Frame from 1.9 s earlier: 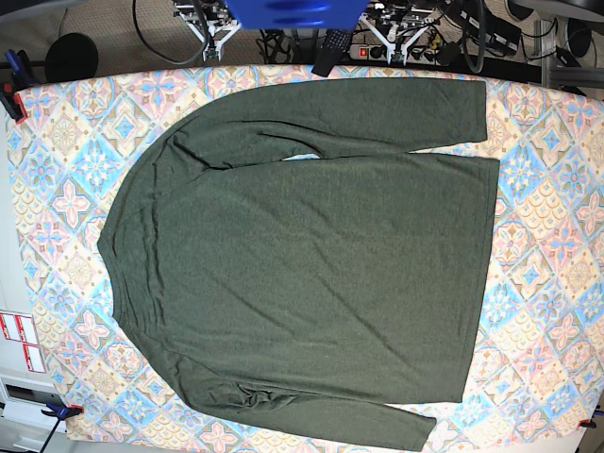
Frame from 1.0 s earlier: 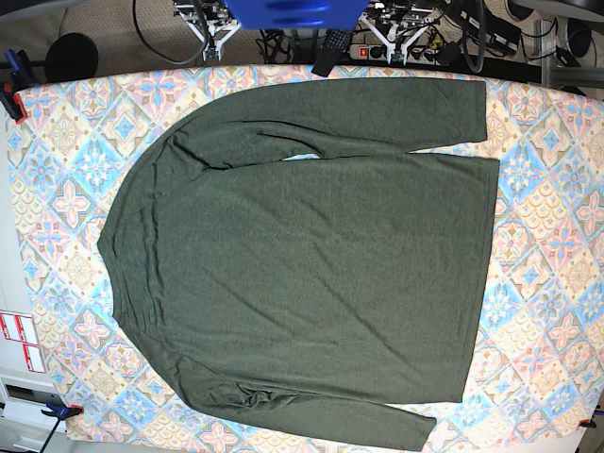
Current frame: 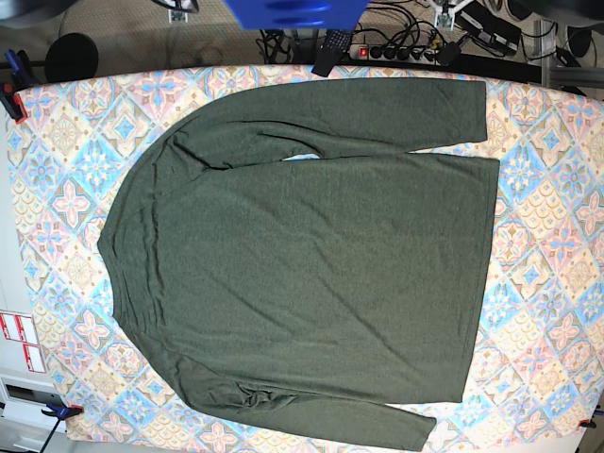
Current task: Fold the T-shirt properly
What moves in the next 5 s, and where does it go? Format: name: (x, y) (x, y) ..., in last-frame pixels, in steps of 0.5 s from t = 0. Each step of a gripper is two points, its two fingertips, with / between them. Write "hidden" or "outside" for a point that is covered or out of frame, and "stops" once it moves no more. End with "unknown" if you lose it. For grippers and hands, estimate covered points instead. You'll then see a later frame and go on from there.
robot's left gripper: outside (432, 12)/(431, 11) (448, 51)/(447, 51) (489, 99)/(471, 103) (493, 89)/(477, 95) (462, 90)/(444, 94) (436, 91)/(435, 92) (445, 99)/(444, 100) stops
robot's right gripper: outside (160, 9)/(159, 9) (126, 58)/(125, 58) (151, 66)/(150, 66) (153, 68)/(152, 68) (159, 66)/(158, 66) (162, 66)/(161, 66) (175, 91)/(169, 92) (188, 145)/(179, 144) (182, 120)/(167, 116) (183, 125)/(168, 121)

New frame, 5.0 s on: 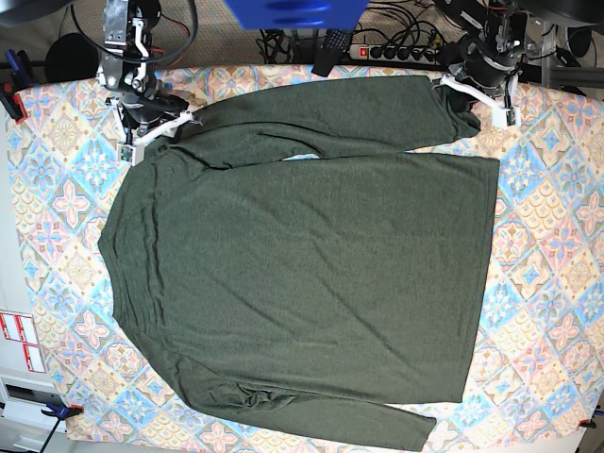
dark green long-sleeved T-shirt: (304, 263) (304, 263) (304, 263) (304, 263) (304, 263) (304, 263) (304, 263) (304, 265) (300, 281) (300, 291) (301, 293)
robot's left gripper: (449, 102)/(448, 102) (449, 99)/(448, 99) (449, 98)/(448, 98) (449, 98)/(448, 98) (449, 98)/(448, 98) (449, 98)/(448, 98) (449, 98)/(448, 98) (463, 121)/(462, 121) (490, 172)/(489, 172) (496, 218)/(495, 219) (500, 211)/(499, 212)
robot's right gripper: (183, 125)/(168, 121) (177, 134)/(162, 130) (165, 144)/(152, 137) (167, 162)/(154, 155) (151, 161)/(136, 148) (165, 163)/(149, 152) (167, 161)/(158, 154) (163, 155)/(162, 155) (168, 180)/(167, 179) (155, 201)/(154, 200) (150, 214)/(150, 213)

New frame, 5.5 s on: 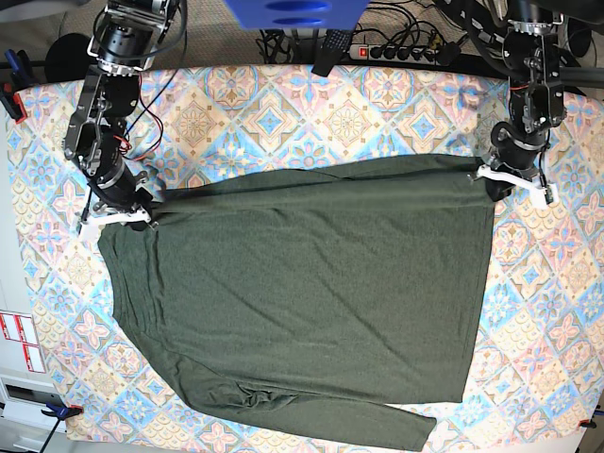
dark green long-sleeved T-shirt: (301, 293) (301, 293) (301, 293) (301, 293) (300, 294) (297, 303) (297, 313) (297, 320) stops
robot's left gripper: (489, 192)/(486, 194) (491, 170)/(462, 181) (493, 158)/(462, 172) (485, 167)/(459, 180) (466, 180)/(464, 181) (487, 229)/(486, 230) (488, 256)/(486, 257) (485, 267)/(484, 268) (480, 267)/(475, 272) (486, 237)/(464, 254) (484, 219)/(463, 237)
robot's right gripper: (154, 218)/(153, 217) (154, 215)/(153, 215) (154, 212)/(154, 211) (155, 212)/(154, 211) (155, 205)/(155, 204) (154, 226)/(153, 225) (154, 252)/(153, 251) (159, 261)/(158, 260) (164, 265)/(159, 257) (156, 249)/(148, 238) (157, 241)/(149, 230)

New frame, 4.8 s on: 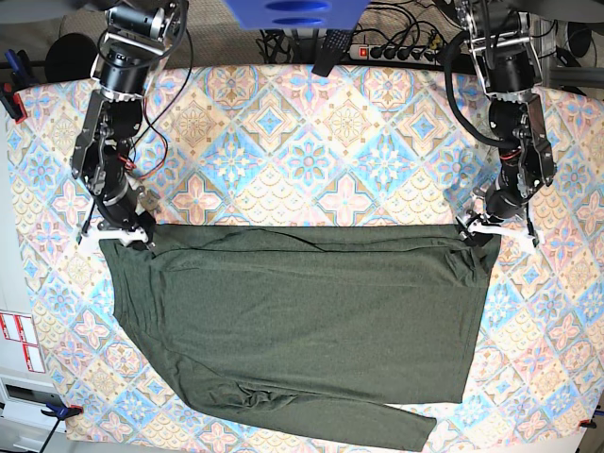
dark green long-sleeved T-shirt: (297, 320) (297, 320) (297, 320) (297, 320) (297, 320) (297, 310) (297, 294) (294, 281) (289, 273) stops
robot's left gripper: (483, 222)/(461, 239) (482, 228)/(463, 248) (455, 245)/(455, 246) (456, 244)/(455, 245) (456, 244)/(455, 245) (465, 237)/(464, 238) (479, 220)/(478, 220) (483, 171)/(482, 171) (492, 179)/(491, 180) (487, 174)/(463, 188) (484, 182)/(461, 197)
robot's right gripper: (156, 238)/(148, 228) (157, 241)/(149, 231) (144, 233)/(137, 222) (143, 217)/(137, 202) (144, 241)/(139, 224) (150, 229)/(149, 228) (140, 193)/(140, 192) (130, 153)/(130, 152) (128, 145)/(128, 144) stops

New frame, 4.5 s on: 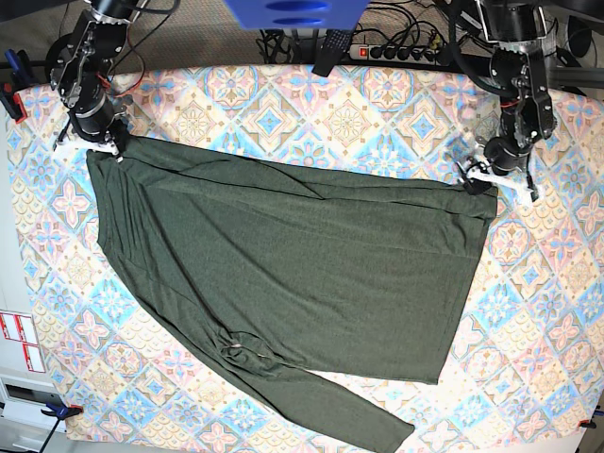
dark green long-sleeved T-shirt: (289, 273) (289, 273) (289, 273) (295, 263) (299, 246) (301, 227) (302, 221) (300, 214) (298, 211) stops
robot's left gripper: (487, 174)/(463, 188) (484, 182)/(461, 197) (474, 200)/(468, 204) (478, 182)/(476, 183) (500, 147)/(498, 148) (503, 109)/(500, 110) (503, 114)/(501, 115) (502, 108)/(500, 109) (490, 105)/(487, 106) (502, 93)/(475, 102) (515, 111)/(488, 121)
robot's right gripper: (128, 145)/(128, 144) (128, 146)/(128, 145) (128, 146)/(128, 145) (128, 145)/(128, 144) (129, 134)/(128, 133) (128, 117)/(128, 116) (128, 114)/(128, 113) (125, 107)/(125, 106) (120, 100)/(119, 98) (120, 101)/(116, 94) (92, 104)/(88, 97)

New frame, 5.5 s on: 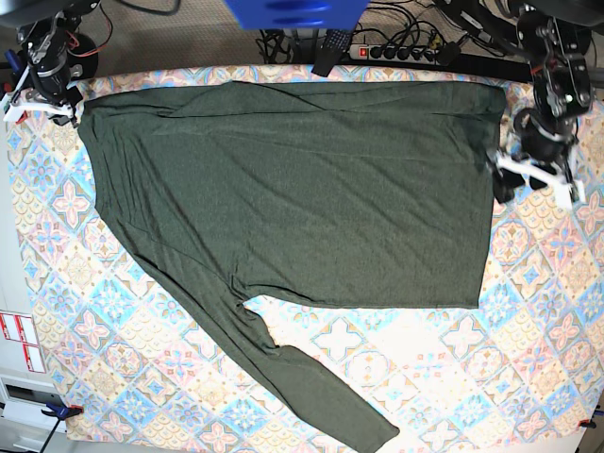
robot's left gripper: (524, 181)/(494, 191) (519, 242)/(496, 260) (486, 266)/(462, 283) (499, 277)/(473, 292) (471, 268)/(443, 279) (450, 268)/(449, 268) (461, 257)/(460, 257) (477, 242)/(476, 242) (472, 234)/(471, 235) stops
robot's right gripper: (77, 116)/(73, 109) (105, 184)/(101, 177) (134, 224)/(128, 218) (148, 229)/(139, 224) (153, 232)/(144, 228) (152, 232)/(143, 228) (148, 255)/(139, 250) (137, 261)/(128, 259) (142, 258)/(123, 257) (137, 248)/(118, 248) (153, 263)/(134, 264)

